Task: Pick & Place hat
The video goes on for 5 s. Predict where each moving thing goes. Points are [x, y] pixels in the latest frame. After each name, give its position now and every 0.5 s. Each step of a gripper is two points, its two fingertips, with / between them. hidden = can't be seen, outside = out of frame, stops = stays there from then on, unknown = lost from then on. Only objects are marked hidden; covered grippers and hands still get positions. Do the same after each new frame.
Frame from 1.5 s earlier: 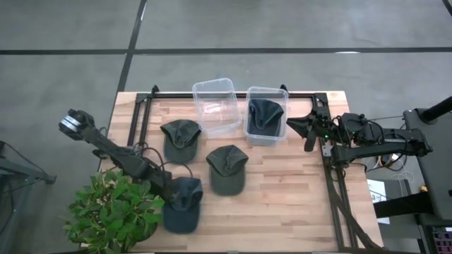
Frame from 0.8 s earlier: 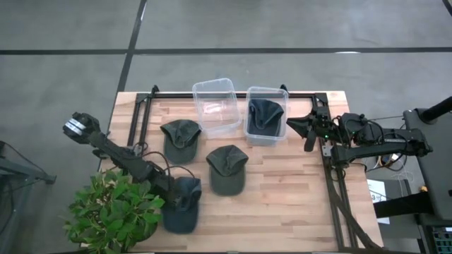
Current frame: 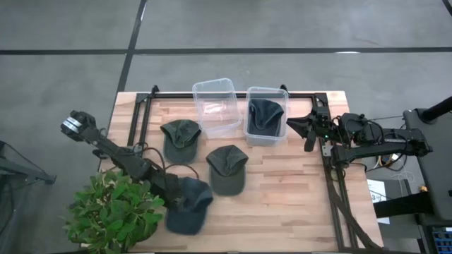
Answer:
navy blue cap: [188, 205] [191, 175] [194, 145] [199, 121] [206, 121] [214, 121] [224, 119] [240, 104] [247, 98] [249, 96] [251, 96]
robot's left gripper: [172, 210]/[172, 210] [169, 190]/[169, 190] [183, 142]/[184, 142] [186, 129]/[186, 129] [190, 135]/[190, 135] [192, 146]/[192, 146] [212, 130]/[212, 130] [229, 115]/[229, 115] [232, 106]/[232, 106] stops
robot's right gripper: [287, 122]/[287, 120] [286, 122]/[287, 120] [286, 122]/[287, 120] [286, 122]/[287, 120] [286, 122]/[287, 120] [286, 122]/[287, 120] [289, 122]/[289, 119] [280, 126]/[281, 116] [273, 108]/[279, 98] [262, 103]/[266, 98] [267, 96]/[267, 96]

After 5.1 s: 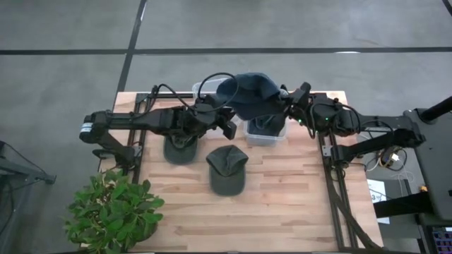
navy blue cap: [251, 96] [259, 100] [266, 102] [272, 99] [268, 106] [268, 107] [266, 110] stops
robot's left gripper: [230, 107]/[233, 109] [209, 111]/[213, 114] [195, 119]/[198, 123] [186, 126]/[189, 129] [184, 120]/[187, 124] stops
robot's right gripper: [269, 95]/[269, 94] [281, 93]/[281, 93] [280, 99]/[280, 99] [283, 99]/[283, 99] [279, 105]/[280, 105] [280, 106]/[280, 106] [277, 110]/[277, 110] [275, 110]/[275, 110] [273, 110]/[277, 111] [281, 111]/[284, 112] [285, 101]/[288, 101]

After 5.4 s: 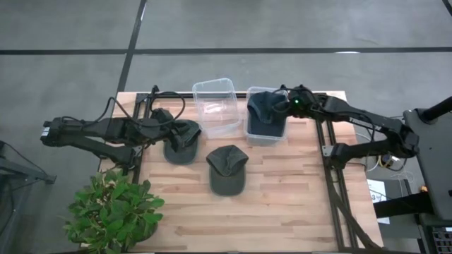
robot's left gripper: [187, 122]/[189, 125] [187, 122]/[190, 125] [188, 124]/[190, 127] [178, 131]/[181, 133] [162, 136]/[166, 136] [164, 149]/[167, 149] [167, 149]/[171, 149] [164, 140]/[172, 141] [162, 137]/[170, 137] [167, 143]/[174, 143] [172, 144]/[179, 144]
robot's right gripper: [283, 107]/[284, 107] [277, 112]/[278, 112] [284, 104]/[285, 103] [297, 107]/[298, 107] stops

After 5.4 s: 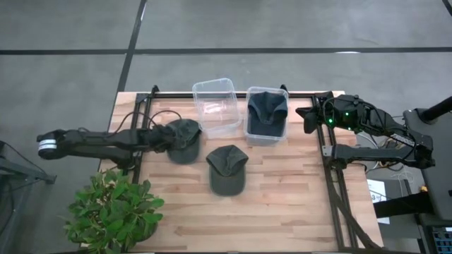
dark green cap: [183, 140] [190, 119] [198, 99] [199, 84] [173, 95] [154, 99] [161, 78] [175, 65] [207, 81] [215, 92] [218, 101]
robot's left gripper: [176, 144]/[176, 144] [161, 125]/[161, 125] [161, 89]/[161, 89] [190, 91]/[190, 91] [167, 105]/[167, 105] [154, 105]/[154, 105] [164, 79]/[164, 79] [170, 78]/[170, 78] [196, 87]/[196, 87] [205, 98]/[205, 98] [208, 103]/[209, 103]

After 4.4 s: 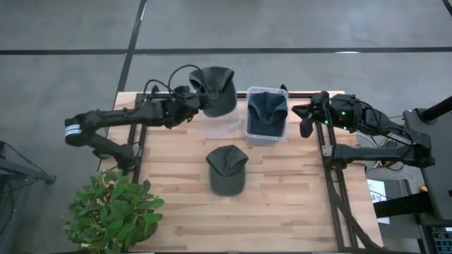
dark green cap: [214, 90] [218, 100] [219, 102] [219, 104] [220, 104] [222, 107] [223, 107] [222, 106] [221, 106] [221, 107] [220, 110]
robot's left gripper: [205, 95]/[205, 95] [208, 103]/[208, 103] [208, 104]/[209, 104] [207, 103]/[208, 102] [209, 104]/[210, 104] [211, 107]/[212, 107] [211, 108]/[212, 108] [209, 106]/[210, 106] [209, 106]/[210, 106] [207, 107]/[213, 107] [198, 95]/[204, 95]

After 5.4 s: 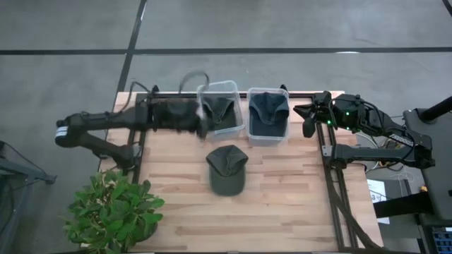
dark green cap: [227, 170] [227, 170] [227, 170] [227, 170] [228, 171] [230, 171] [232, 170] [238, 158] [219, 172] [213, 139] [222, 94]
robot's left gripper: [214, 119]/[217, 122] [204, 158]/[210, 160] [206, 172]/[212, 174] [210, 173]/[216, 175] [212, 176]/[218, 178] [219, 177]/[219, 177] [218, 174]/[218, 174] [221, 153]/[221, 153] [209, 155]/[209, 155] [207, 147]/[207, 147] [203, 102]/[203, 102]

